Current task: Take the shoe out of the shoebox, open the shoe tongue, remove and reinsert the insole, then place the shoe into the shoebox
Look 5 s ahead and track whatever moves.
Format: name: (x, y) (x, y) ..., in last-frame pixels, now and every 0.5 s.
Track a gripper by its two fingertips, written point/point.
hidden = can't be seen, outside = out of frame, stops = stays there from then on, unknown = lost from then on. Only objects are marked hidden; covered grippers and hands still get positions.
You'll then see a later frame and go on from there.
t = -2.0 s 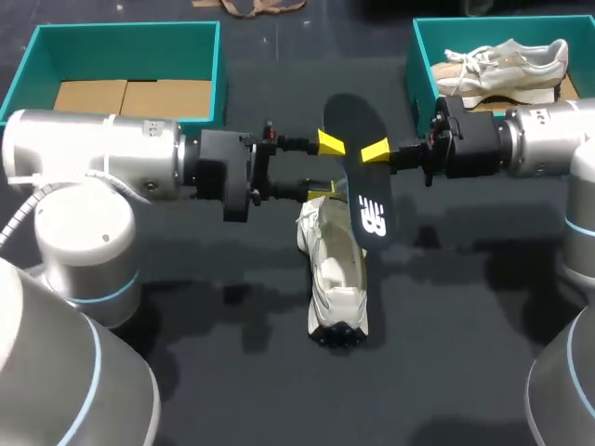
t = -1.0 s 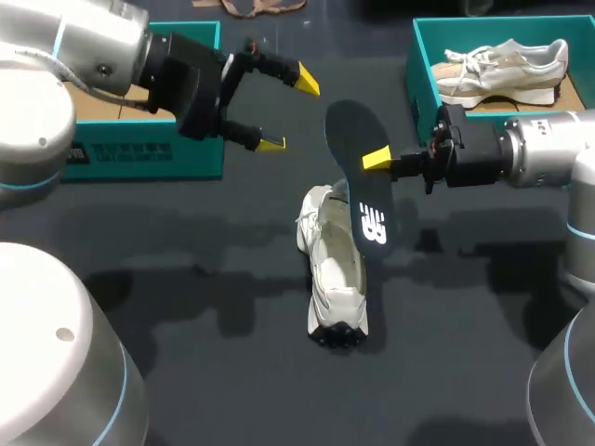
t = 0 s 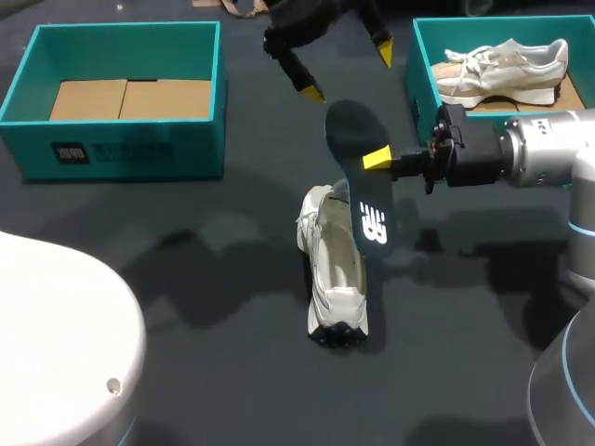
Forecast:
black insole with white logo: (361, 177) (361, 177) (361, 177) (361, 177) (361, 177) (361, 177) (361, 177) (353, 180) (348, 183) stops
robot's left gripper: (382, 66)/(326, 99) (391, 85)/(329, 98) (394, 81)/(332, 91) (360, 93)/(299, 113) (349, 90)/(297, 123) (337, 98)/(298, 138) (339, 114)/(313, 155) (335, 125)/(323, 166) (343, 138)/(339, 159) (352, 149)/(350, 160) (353, 155)/(352, 157)
robot's right gripper: (363, 165)/(362, 167) (363, 165)/(362, 167) (363, 165)/(363, 167) (362, 165)/(362, 168) (362, 165)/(362, 168) (362, 165)/(362, 168) (362, 165)/(362, 168) (353, 168)/(353, 170) (347, 171)/(346, 173) (344, 172)/(344, 174) (348, 172)/(347, 180)

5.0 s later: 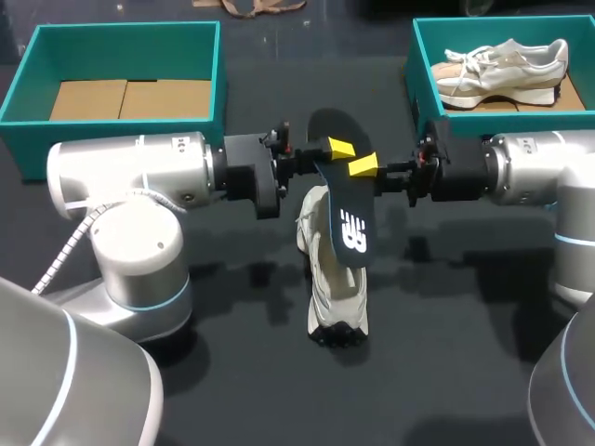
black insole with white logo: (345, 186) (337, 207) (329, 227) (321, 248) (319, 270) (319, 277) (322, 275) (326, 273) (330, 266) stops
robot's left gripper: (353, 155)/(352, 157) (343, 173)/(343, 175) (334, 210)/(333, 213) (339, 218)/(338, 222) (340, 237)/(340, 241) (341, 255)/(341, 260) (344, 260)/(344, 265) (350, 267)/(349, 271) (355, 260)/(355, 264) (356, 262)/(355, 266) (354, 266)/(354, 270)
robot's right gripper: (348, 172)/(347, 180) (394, 169)/(387, 195) (407, 203)/(402, 212) (427, 239)/(418, 229) (450, 266)/(437, 242) (425, 306)/(414, 266) (415, 305)/(406, 259) (400, 311)/(391, 262) (391, 305)/(382, 258) (384, 304)/(377, 258) (379, 303)/(373, 258)

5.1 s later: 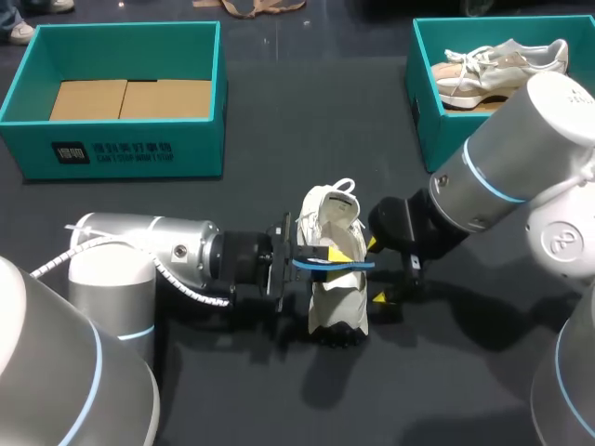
black insole with white logo: (334, 266) (332, 264) (335, 265) (339, 266) (339, 266) (339, 267) (334, 259) (338, 255) stops
robot's left gripper: (353, 267)/(353, 271) (349, 267)/(349, 270) (350, 268)/(350, 271) (348, 267)/(349, 270) (350, 256)/(350, 275) (354, 261)/(353, 275) (345, 267)/(345, 270) (351, 255)/(351, 270) (347, 270)/(347, 273) stops

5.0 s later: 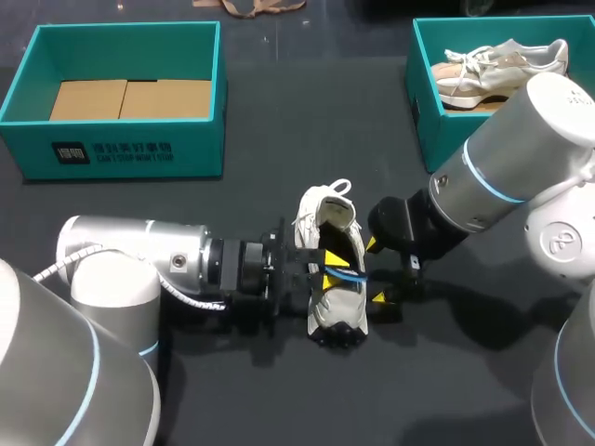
robot's left gripper: (348, 266)/(348, 278) (344, 267)/(344, 271) (346, 259)/(345, 281) (346, 272)/(345, 275) (343, 265)/(341, 279) (331, 260)/(324, 281) (312, 248)/(302, 269) (274, 240)/(274, 240) (273, 233)/(273, 233) (287, 234)/(287, 234) (320, 255)/(320, 255)
robot's right gripper: (377, 303)/(371, 258) (377, 303)/(371, 258) (377, 303)/(371, 258) (377, 303)/(371, 258) (377, 303)/(371, 258) (377, 302)/(372, 258) (426, 301)/(421, 257) (456, 300)/(448, 253) (457, 299)/(449, 252) (484, 294)/(476, 247) (487, 296)/(479, 248)

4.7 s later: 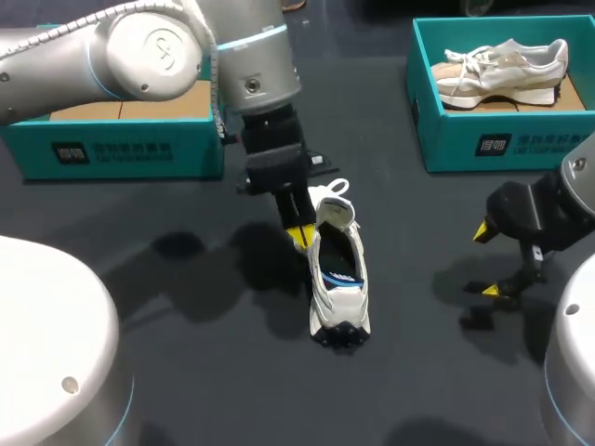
black insole with white logo: (339, 254) (339, 254) (338, 258) hidden hidden hidden hidden hidden hidden hidden (337, 269)
robot's left gripper: (304, 244)/(304, 244) (322, 254)/(322, 254) (339, 283)/(339, 283) (335, 299)/(335, 299) (338, 297)/(338, 297) (334, 320)/(334, 320) (338, 296)/(338, 296) (326, 313)/(326, 313) (342, 301)/(342, 301) (336, 316)/(336, 316) (338, 285)/(338, 285)

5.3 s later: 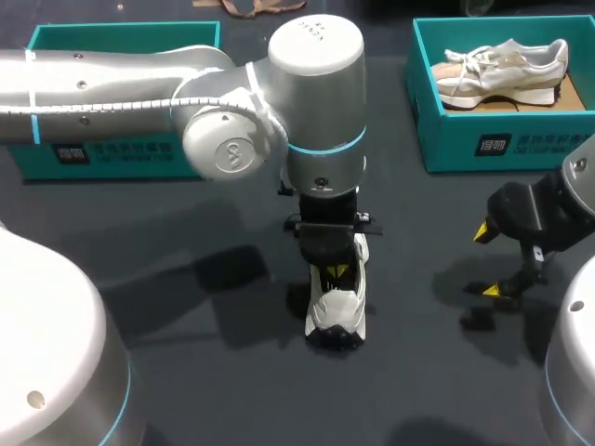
robot's left gripper: (337, 273)/(337, 273) (349, 268)/(329, 267) (363, 262)/(322, 263) (371, 252)/(317, 255) (367, 219)/(315, 223) (346, 204)/(325, 206) (343, 251)/(325, 251) (344, 236)/(329, 237) (348, 249)/(330, 252) (351, 229)/(305, 243) (355, 241)/(306, 267)

